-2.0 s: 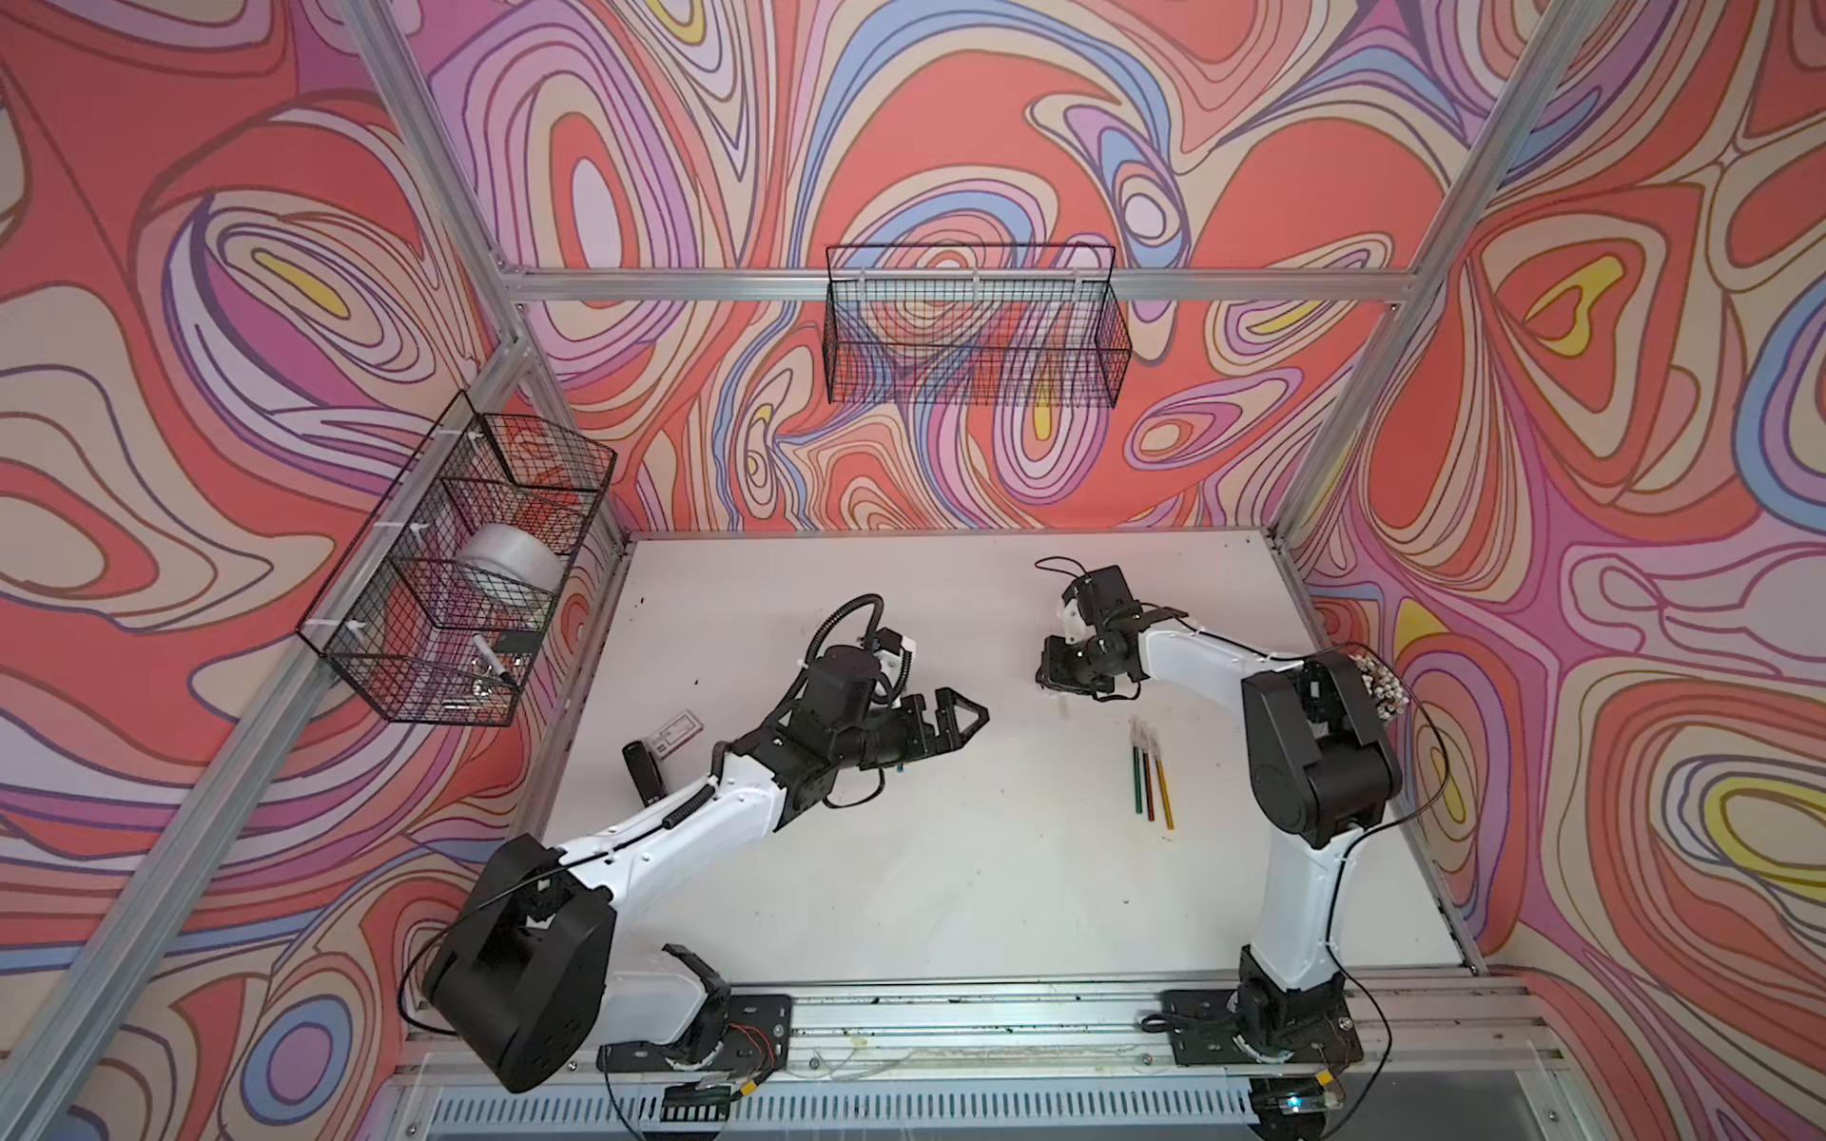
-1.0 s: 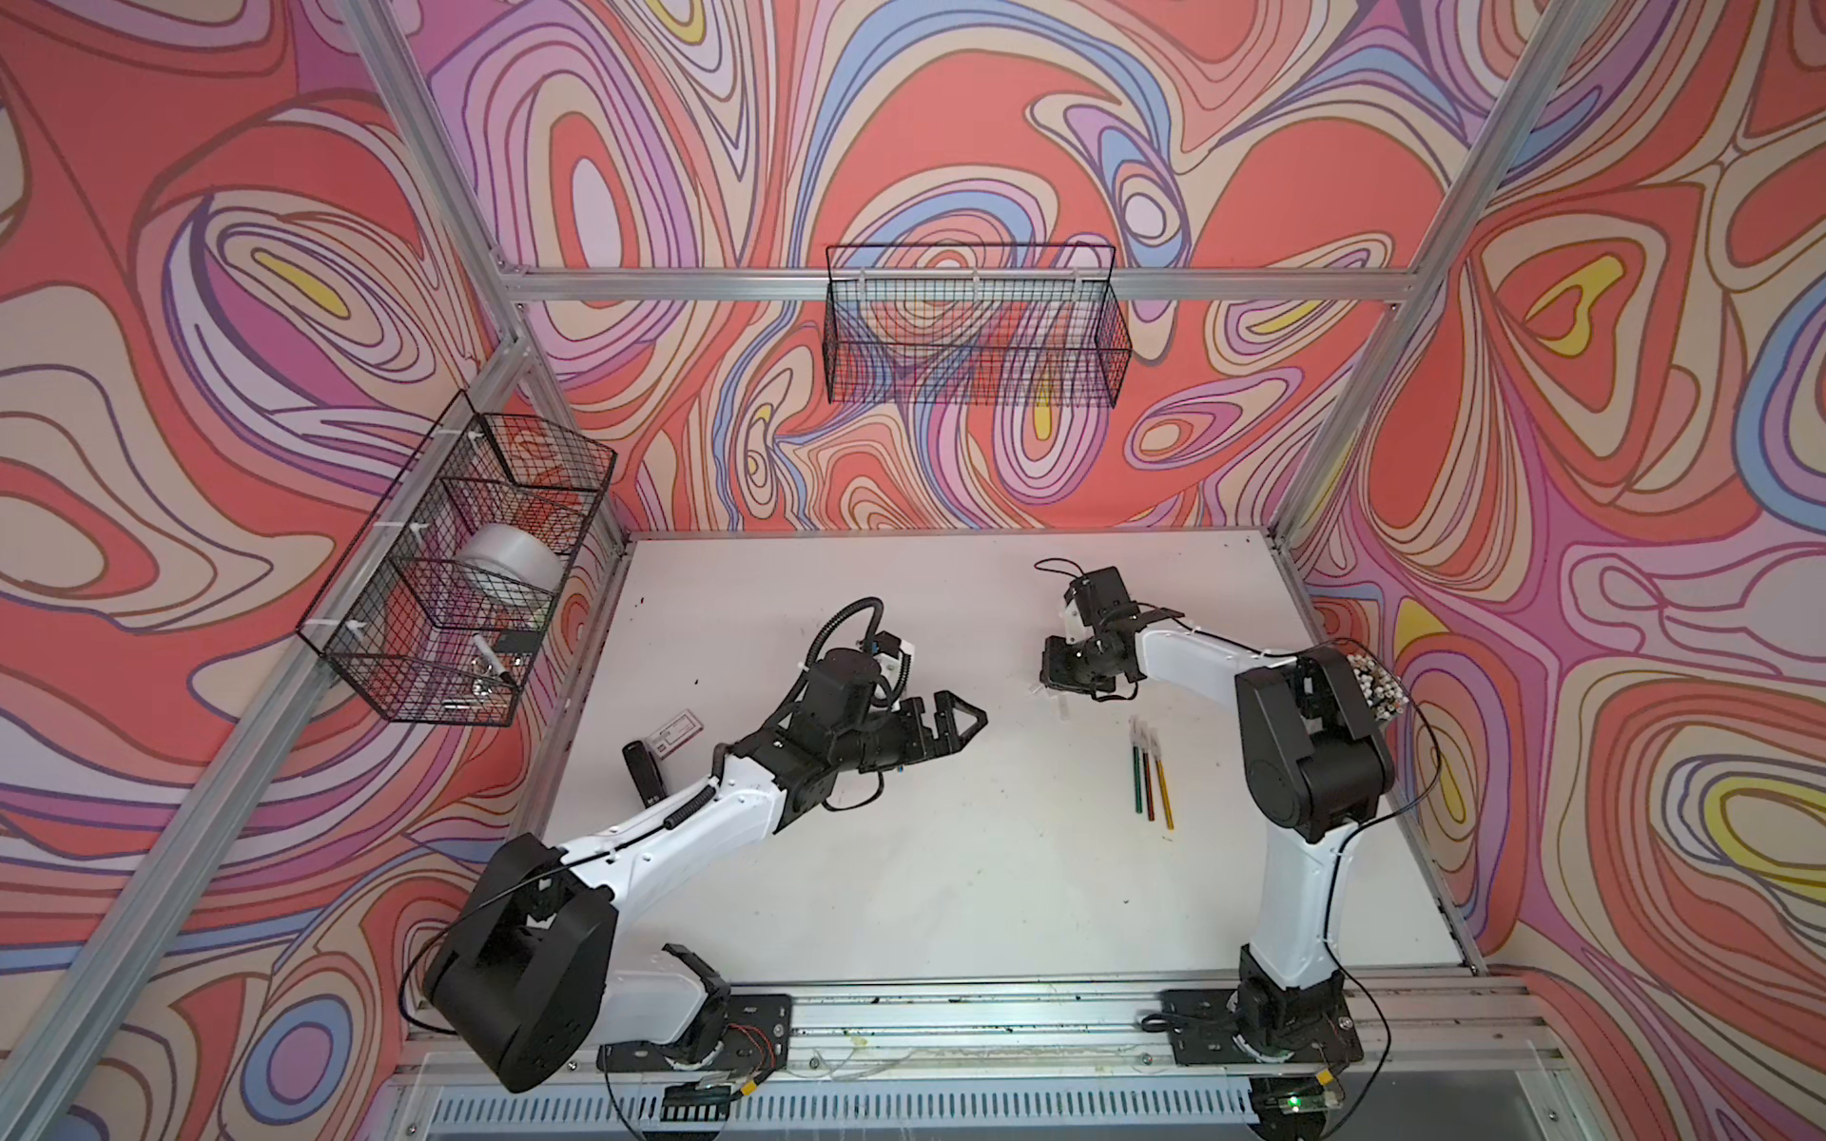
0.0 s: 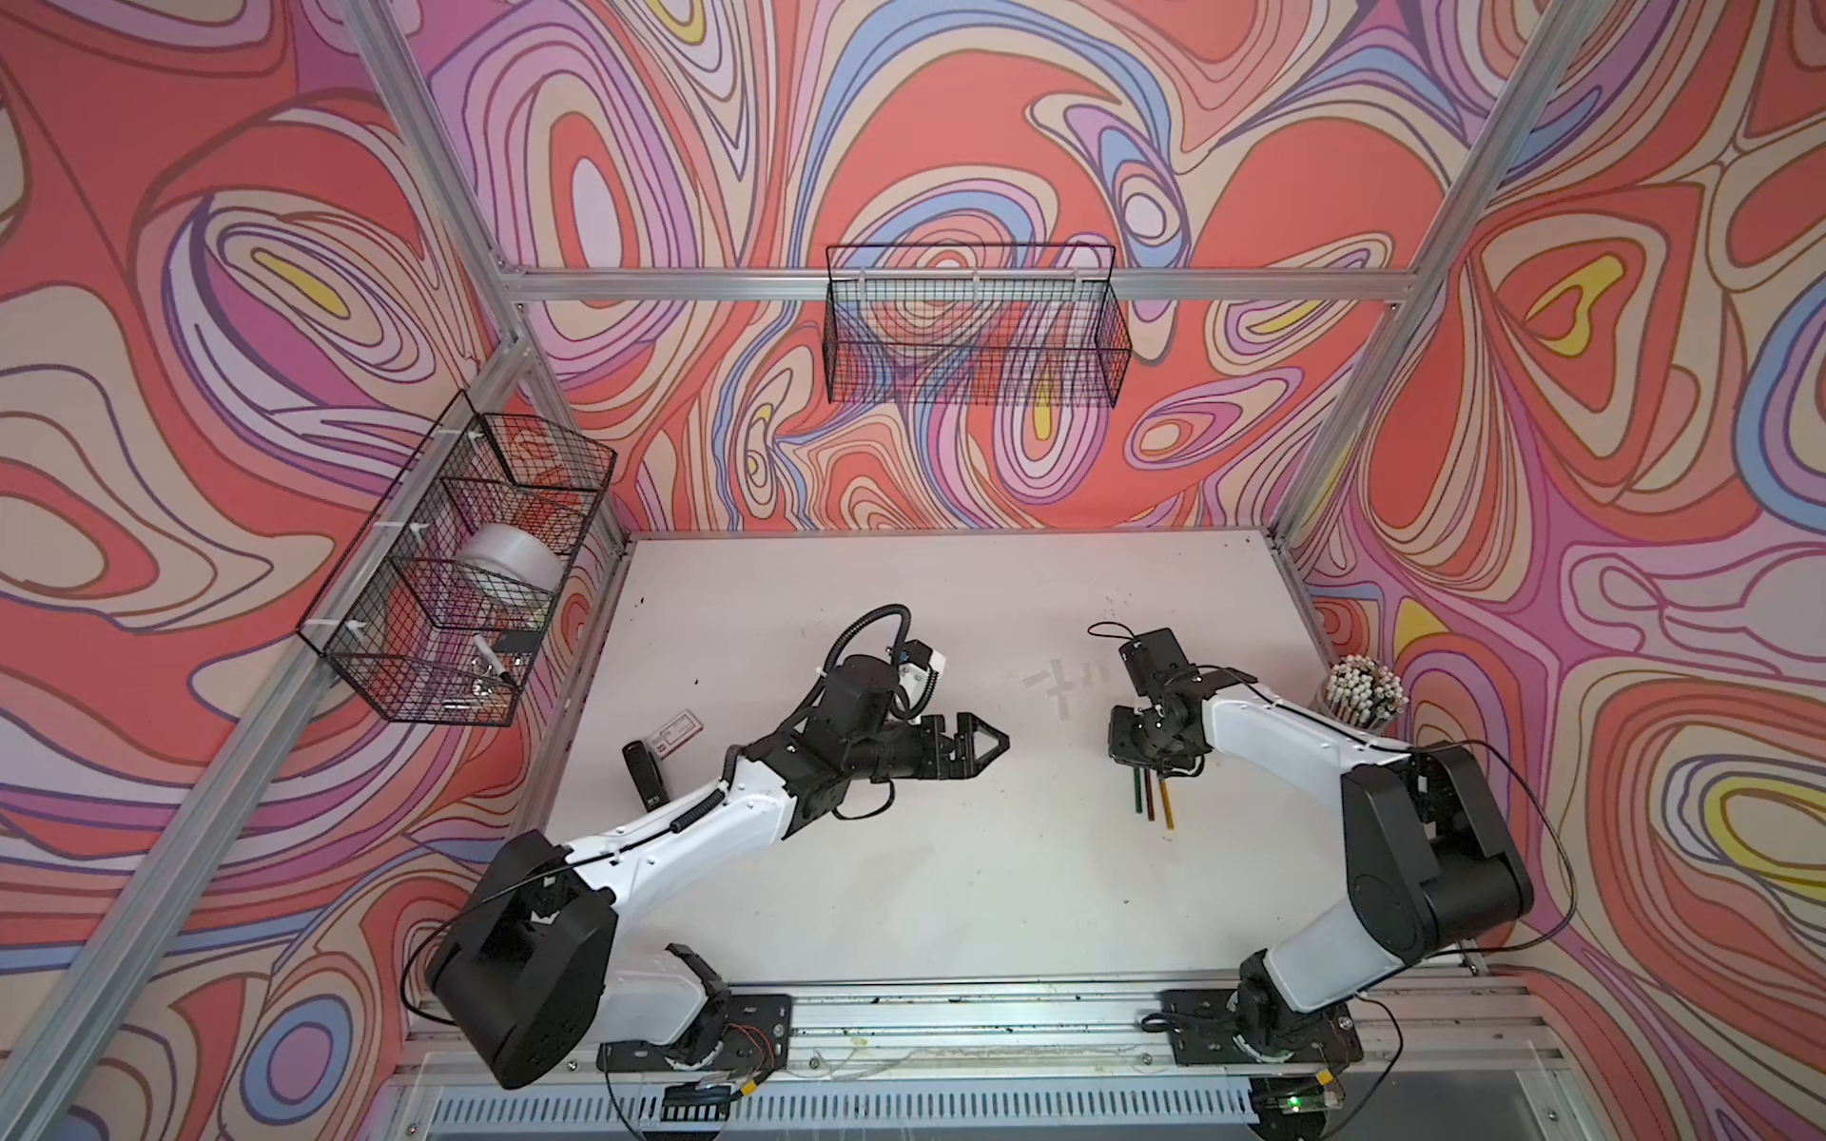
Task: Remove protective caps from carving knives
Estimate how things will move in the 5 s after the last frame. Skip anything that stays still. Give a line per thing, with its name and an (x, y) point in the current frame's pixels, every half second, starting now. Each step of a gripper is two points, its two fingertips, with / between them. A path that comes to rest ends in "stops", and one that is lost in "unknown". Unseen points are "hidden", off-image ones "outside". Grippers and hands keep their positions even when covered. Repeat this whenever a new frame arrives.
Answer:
green carving knife: (1136, 770) (1136, 770) (1099, 746) (1062, 725) (1021, 710) stops
robot's left gripper: (955, 746)/(1007, 744) (966, 748)/(1017, 746) (974, 749)/(1020, 748) (1009, 750)/(1040, 746) (1017, 754)/(1043, 746) (1036, 745)/(1046, 740) (1034, 750)/(1037, 749) (1029, 770)/(1032, 770) (1031, 780)/(1034, 780) (1028, 776)/(1032, 776) (1027, 764)/(1031, 764)
robot's right gripper: (1125, 752)/(1137, 755) (1131, 762)/(1141, 763) (1122, 755)/(1127, 756) (1054, 706)/(1057, 707) (1022, 689)/(1024, 690) (1001, 690)/(1002, 692) (1001, 693)/(1002, 694) (1001, 682)/(1011, 690) (1000, 670)/(1002, 672) stops

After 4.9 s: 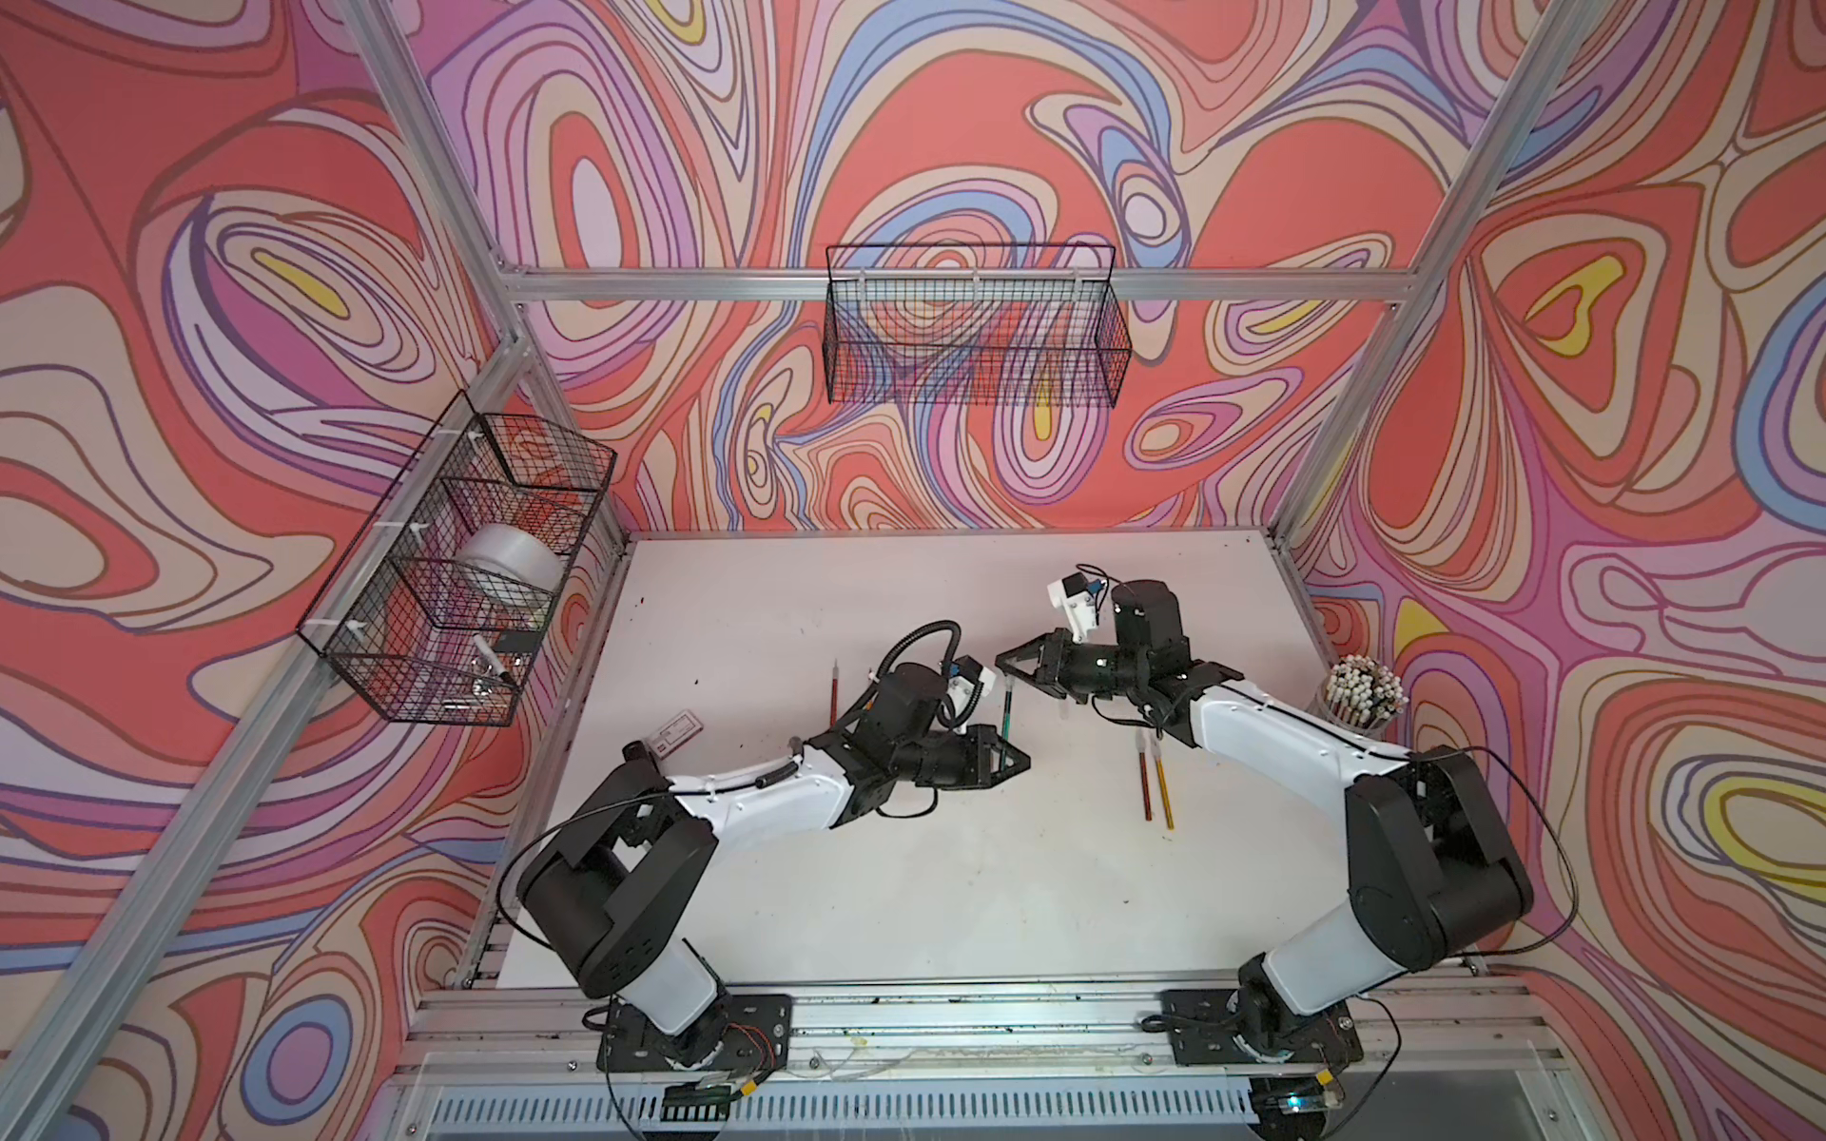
robot's left gripper: (1027, 768)/(1030, 767) (1029, 760)/(1033, 759) (1035, 821)/(1039, 821) (1013, 807)/(1016, 807) (999, 798)/(1003, 799) (995, 796)/(1000, 797) (995, 796)/(1000, 797) (996, 796)/(1001, 797) (1003, 795)/(1008, 796) (1035, 807)/(1040, 807) (1053, 816)/(1056, 816)
robot's right gripper: (1000, 659)/(1003, 661) (1002, 650)/(1005, 652) (1034, 590)/(1037, 592) (1068, 671)/(1073, 673) (1085, 711)/(1090, 712) (1083, 706)/(1090, 707) (1081, 705)/(1092, 707) (1077, 698)/(1090, 700) stops

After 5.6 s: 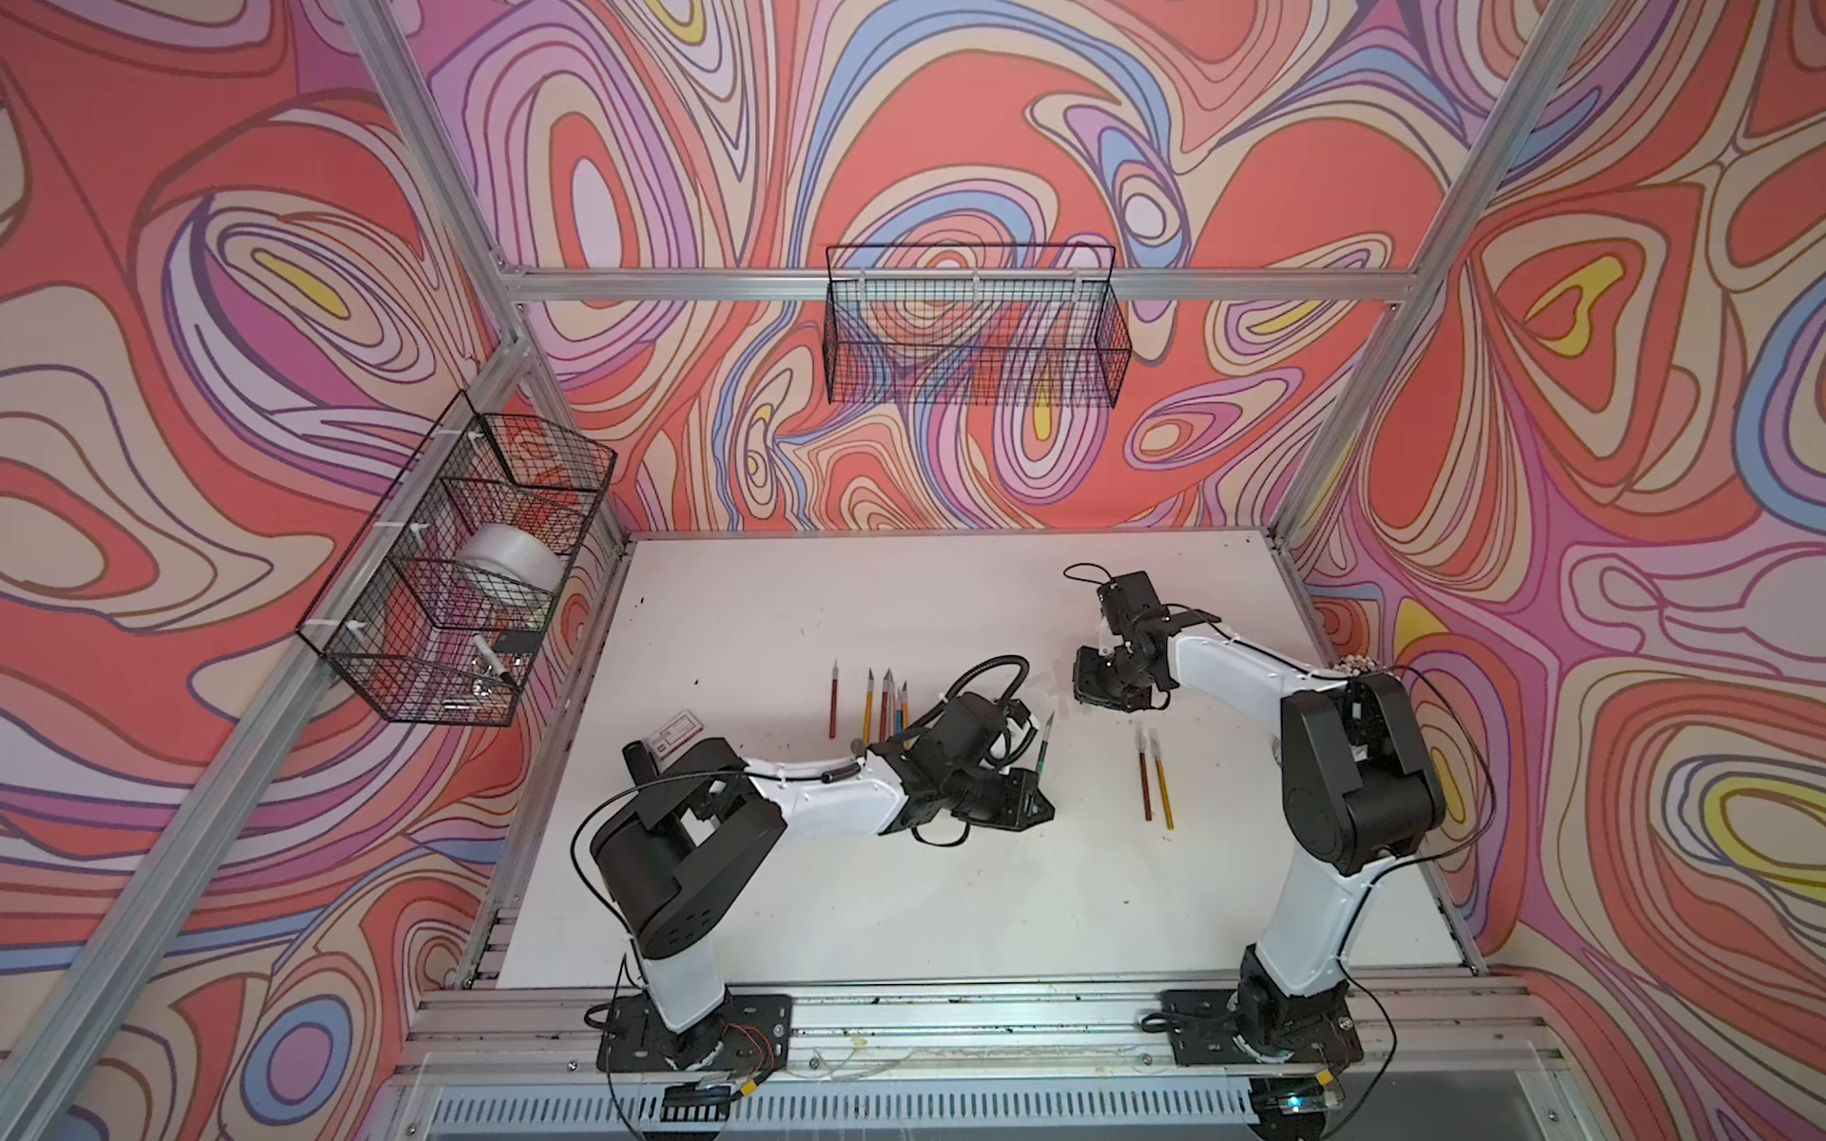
green carving knife: (1041, 750) (1038, 753) (1038, 756) (1038, 756) (1038, 756) (1038, 759) (1047, 759) (1069, 750) (1081, 741) (1067, 730) (1058, 731)
robot's left gripper: (1049, 815)/(1053, 815) (1048, 815)/(1052, 816) (1046, 817)/(1050, 818) (1046, 817)/(1050, 817) (1045, 818)/(1049, 818) (1044, 819)/(1048, 820) (1051, 821)/(1055, 821) (1075, 818)/(1078, 818) (1090, 802)/(1094, 802) (1082, 786)/(1086, 786) (1072, 787)/(1076, 786)

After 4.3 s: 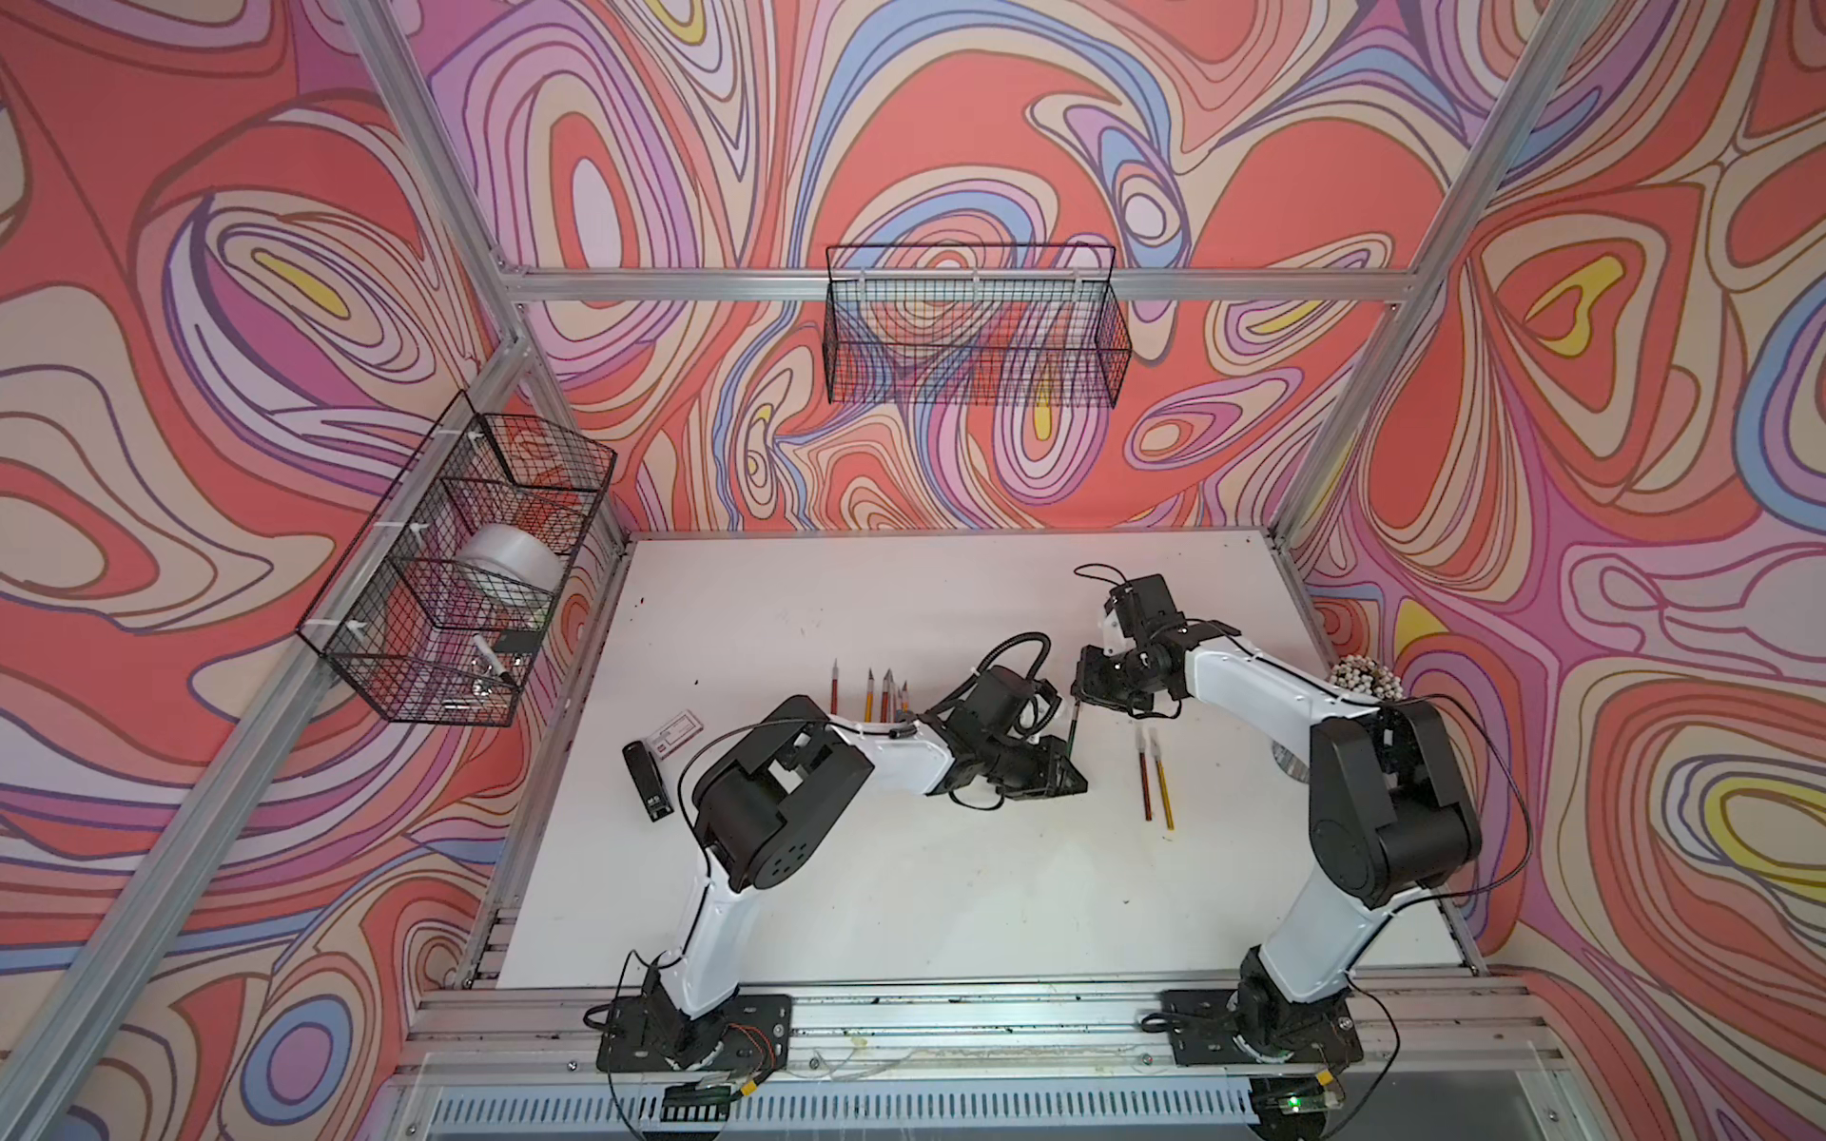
green carving knife: (1073, 730) (1059, 730) (1057, 732) (1054, 734) (1045, 735) (1006, 733) (948, 734) (929, 741) (921, 750) (916, 756) hidden
robot's left gripper: (1084, 789)/(1087, 789) (1072, 787)/(1076, 786) (1068, 792)/(1071, 791) (1068, 787)/(1072, 786) (1061, 786)/(1064, 785) (971, 776)/(1009, 775) (883, 763)/(948, 777) (871, 770)/(936, 786) (876, 771)/(939, 785) (906, 765)/(964, 778) (923, 768)/(979, 778)
robot's right gripper: (1073, 690)/(1086, 694) (1074, 692)/(1086, 695) (1068, 694)/(1079, 697) (1054, 712)/(1065, 716) (1050, 711)/(1053, 713) (1006, 696)/(1009, 697) (942, 704)/(946, 705) (925, 698)/(936, 701) (947, 704)/(959, 706) (1063, 729)/(1077, 732) (1137, 757)/(1151, 761)

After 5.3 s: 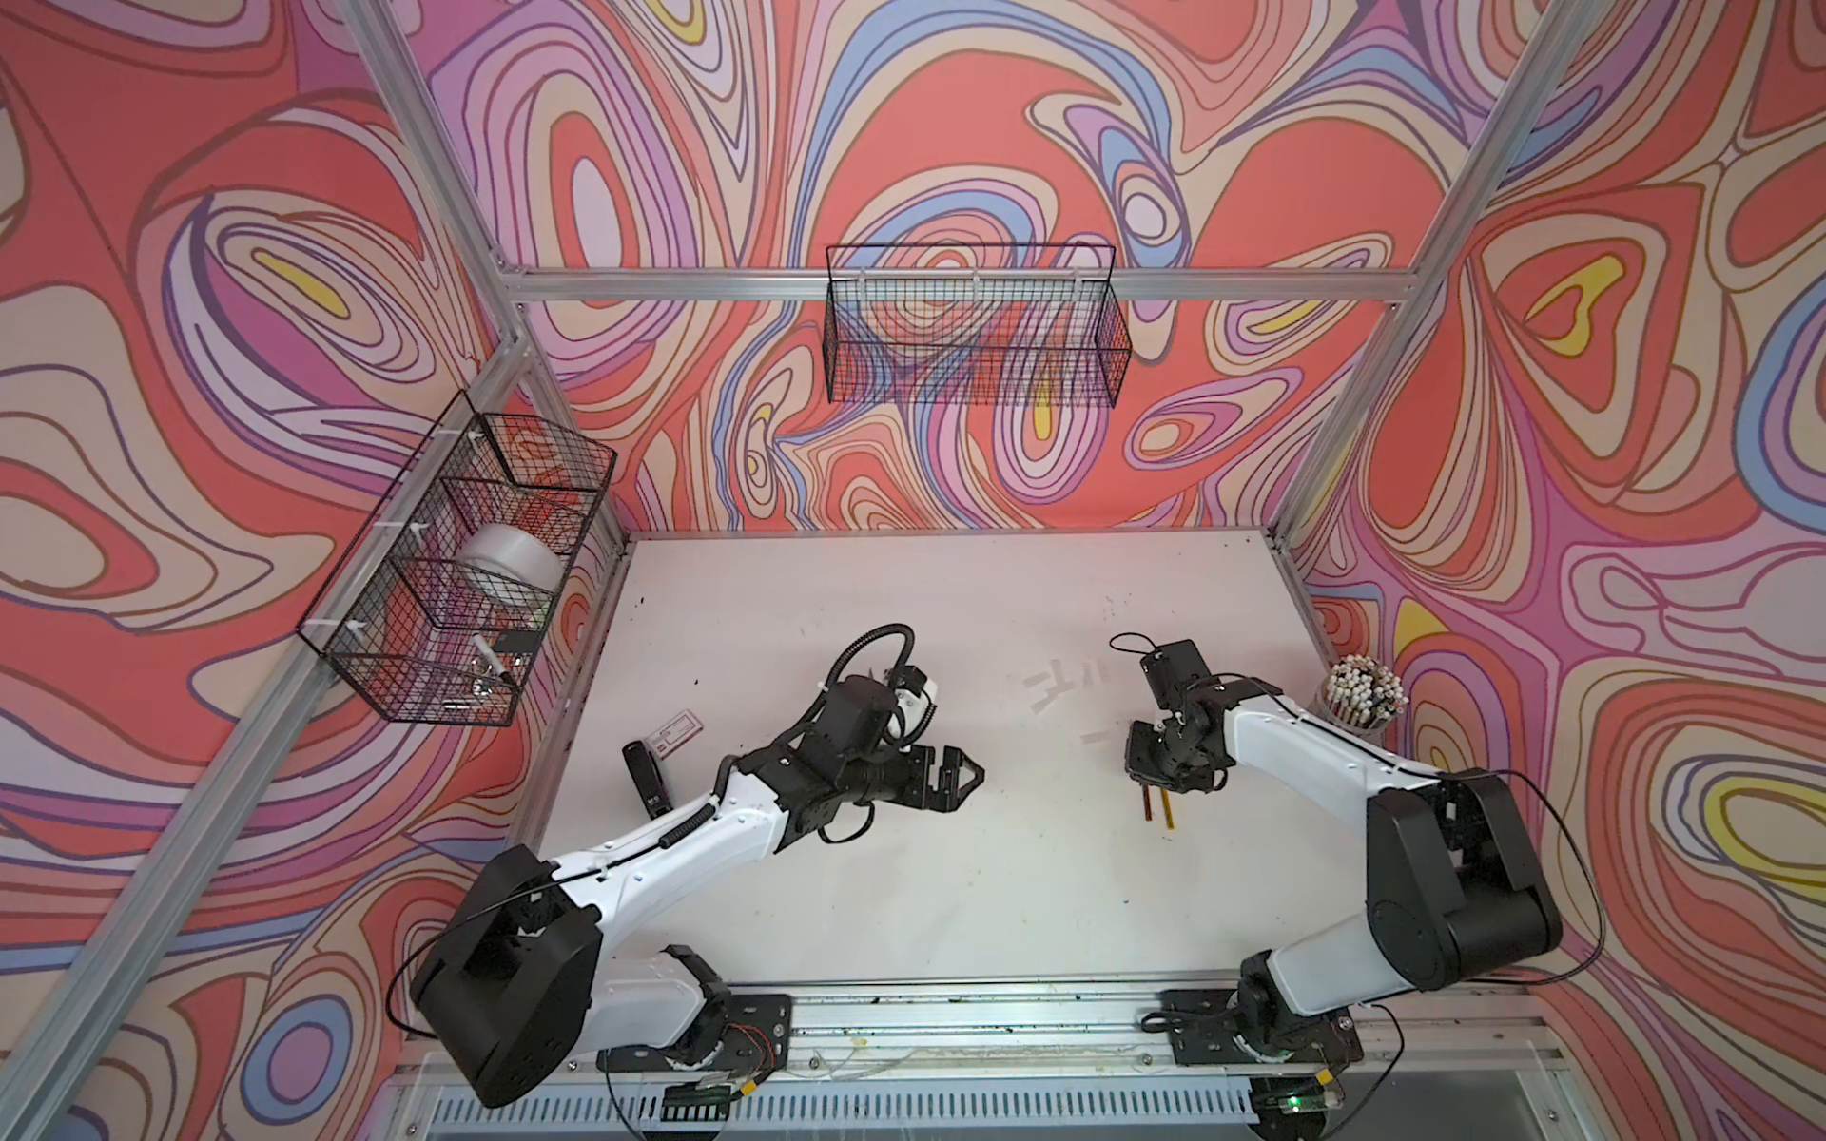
red carving knife: (1144, 776) (1144, 776) (1144, 776) (1116, 771) (1080, 765) (1044, 759) (1042, 762) (1036, 764) (1019, 761) (991, 763) (973, 780)
yellow carving knife: (1161, 782) (1161, 782) (1161, 786) (1182, 800) (1207, 815) (1233, 830) (1259, 850) (1286, 875) (1312, 911) (1335, 947) hidden
robot's left gripper: (927, 766)/(981, 776) (931, 767)/(983, 775) (934, 767)/(985, 773) (964, 760)/(1001, 755) (1011, 771)/(1035, 761) (1030, 756)/(1047, 747) (1037, 752)/(1046, 747) (1043, 750)/(1045, 749) (1019, 739)/(1021, 738) (994, 748)/(997, 747) (977, 767)/(981, 767)
robot's right gripper: (1139, 775)/(1152, 779) (1144, 788)/(1153, 790) (1143, 788)/(1153, 789) (1114, 763)/(1119, 765) (1059, 755)/(1063, 756) (1043, 762)/(1046, 763) (1039, 767)/(1042, 767) (1036, 770)/(1042, 771) (1069, 765)/(1094, 772) (1088, 748)/(1128, 762) (1070, 726)/(1112, 735)

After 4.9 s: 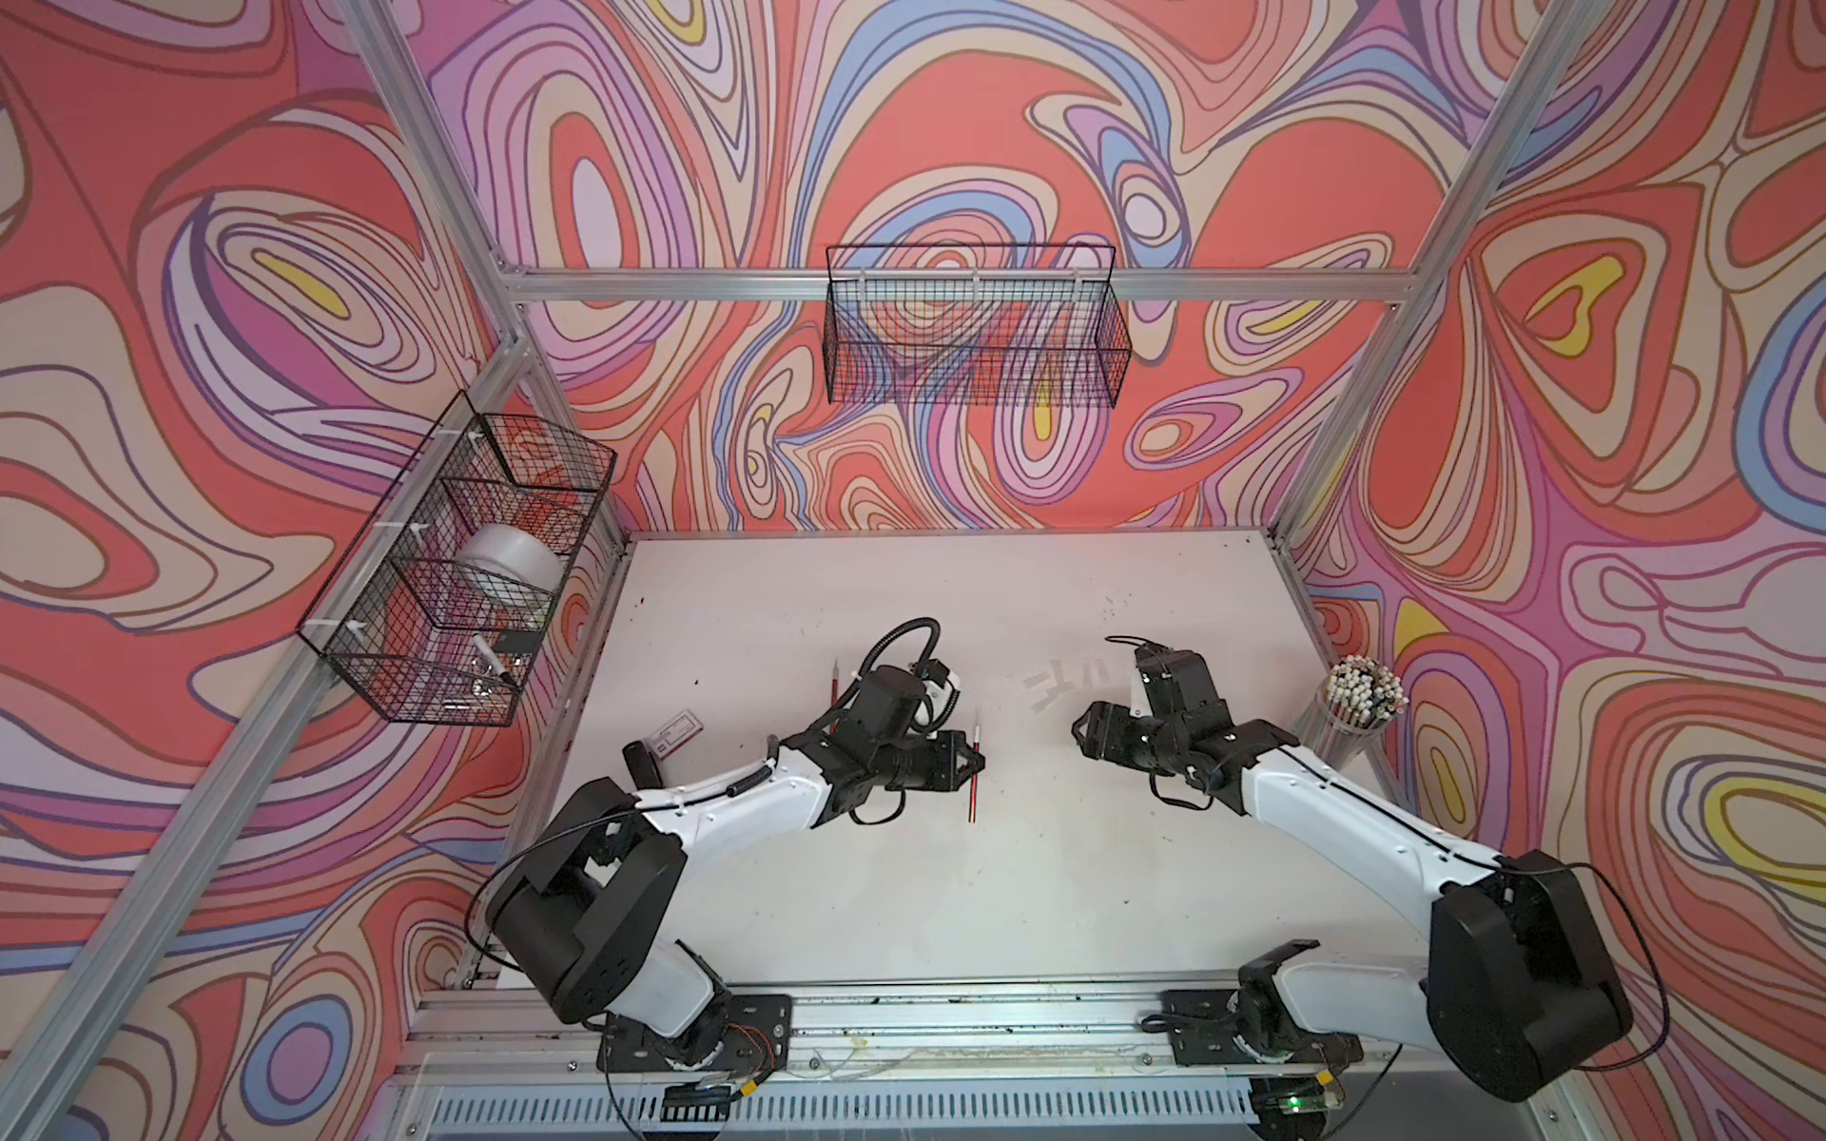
robot's right gripper: (1074, 729)/(1117, 740) (1044, 722)/(1075, 729) (991, 723)/(1009, 728) (988, 715)/(1002, 720) (975, 725)/(987, 729) (977, 728)/(981, 729) (977, 718)/(982, 719) (986, 673)/(991, 675) (1038, 730)/(1044, 731) (1054, 725)/(1065, 726) (1058, 722)/(1070, 723)

